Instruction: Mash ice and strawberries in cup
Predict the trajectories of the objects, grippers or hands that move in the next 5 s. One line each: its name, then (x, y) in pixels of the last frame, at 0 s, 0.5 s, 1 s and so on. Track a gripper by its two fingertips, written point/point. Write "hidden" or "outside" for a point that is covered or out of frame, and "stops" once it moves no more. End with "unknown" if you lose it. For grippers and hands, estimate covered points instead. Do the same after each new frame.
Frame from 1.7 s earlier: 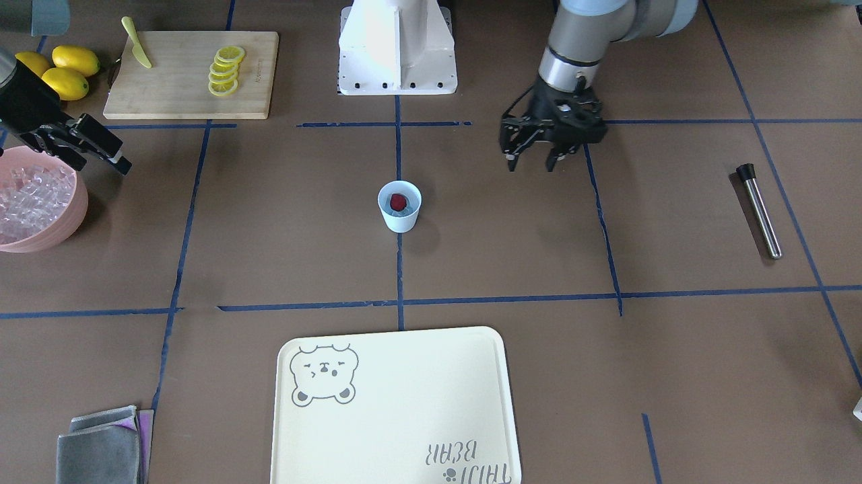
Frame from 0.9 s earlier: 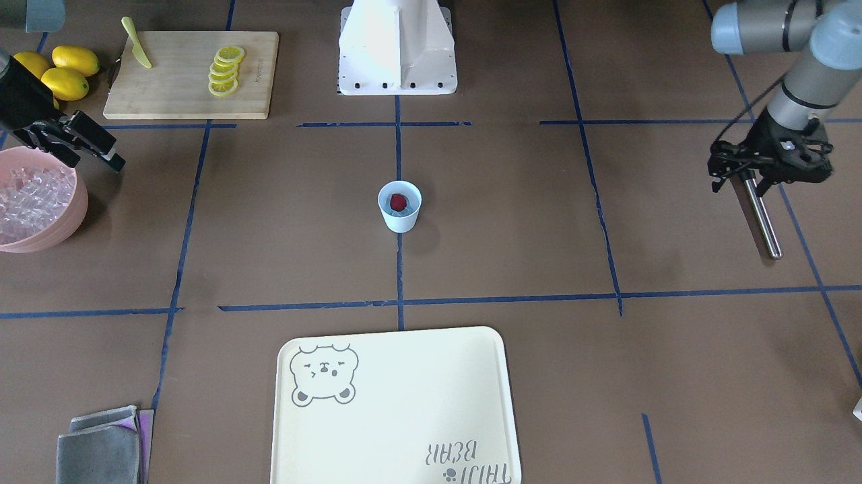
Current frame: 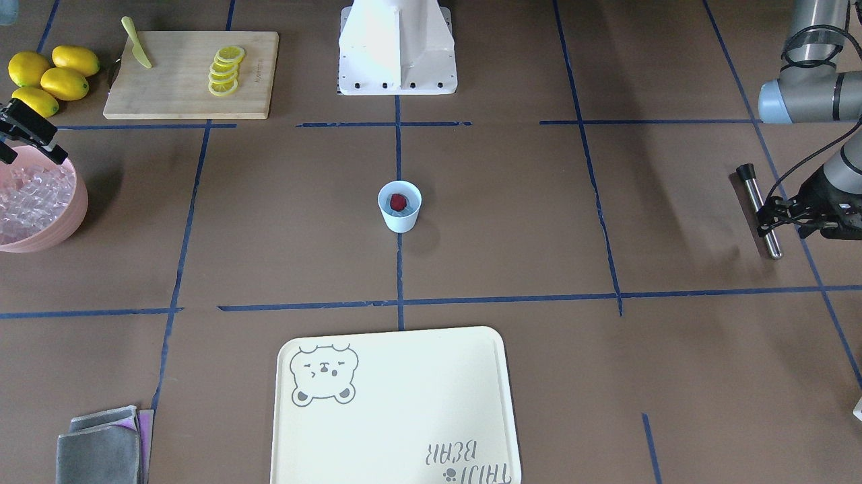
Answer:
steel muddler with black tip: (758, 210) (758, 210) (758, 210) (754, 210) (751, 211) (733, 208) (652, 195) (573, 186) (494, 177) (415, 169) (395, 159)
robot's left gripper: (799, 235)/(760, 233) (796, 234)/(759, 233) (790, 231)/(753, 230) (785, 230)/(751, 229) (778, 231)/(753, 230) (745, 232)/(733, 230) (654, 220)/(641, 214) (487, 178)/(474, 165) (433, 176)/(419, 162) (419, 184)/(405, 171) (392, 171)/(379, 158)
robot's right gripper: (63, 161)/(17, 161) (63, 159)/(16, 160) (64, 159)/(18, 160) (64, 159)/(18, 161) (64, 159)/(18, 160) (66, 154)/(20, 156) (57, 146)/(12, 149) (33, 137)/outside (21, 137)/outside stops

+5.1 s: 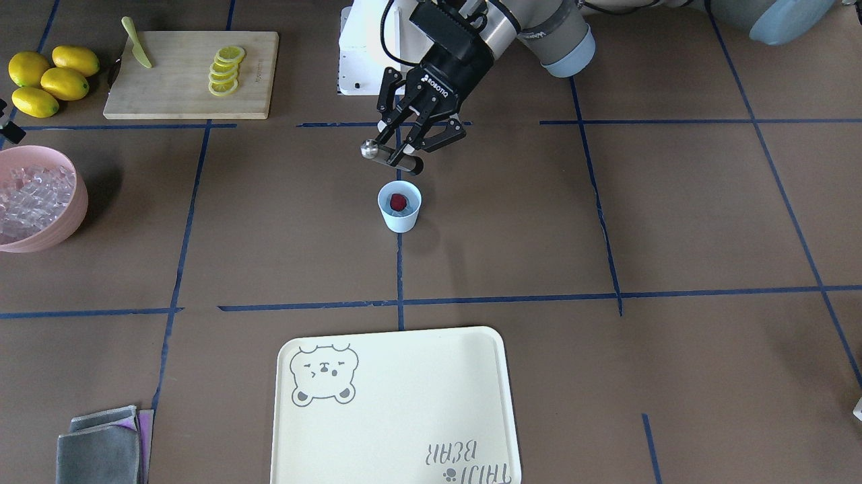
steel muddler with black tip: (392, 157) (387, 163) (383, 172) (380, 183) (381, 191) (383, 193) (382, 188) (414, 193) (457, 202) (501, 211) (594, 225)
robot's left gripper: (388, 168)/(374, 156) (383, 170)/(368, 159) (383, 178)/(368, 168) (373, 191)/(359, 182) (378, 201)/(364, 192) (381, 202)/(367, 194) (379, 198)/(365, 189) (378, 178)/(363, 167) (404, 164)/(388, 152) (479, 205)/(462, 196) (613, 249)/(595, 242)

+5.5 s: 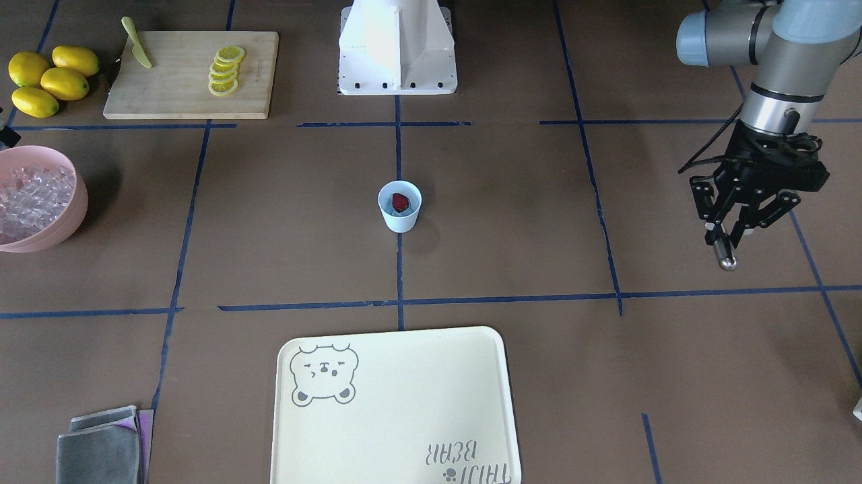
steel muddler with black tip: (721, 242) (740, 224) (758, 206) (763, 209) (767, 213) stops
robot's left gripper: (731, 247)/(712, 244) (763, 223)/(747, 223) (774, 226)/(759, 228) (779, 230)/(765, 231) (782, 233)/(768, 235) (783, 236)/(769, 237) (792, 235)/(761, 238) (810, 230)/(763, 233) outside/(826, 213) outside outside
robot's right gripper: (16, 145)/outside (8, 142)/outside (4, 140)/outside (4, 140)/outside (5, 140)/outside (5, 139)/outside (5, 139)/outside (1, 140)/outside outside outside outside

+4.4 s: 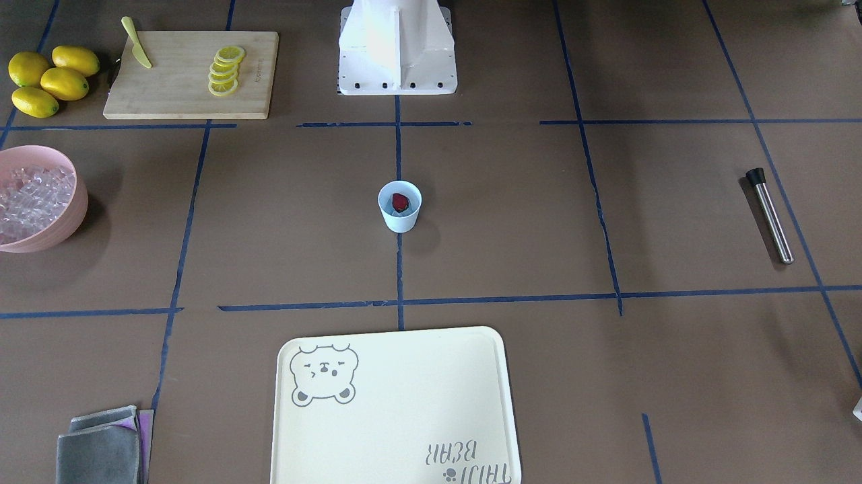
robot's left gripper: outside outside outside outside outside outside outside outside outside outside outside/(861, 134)

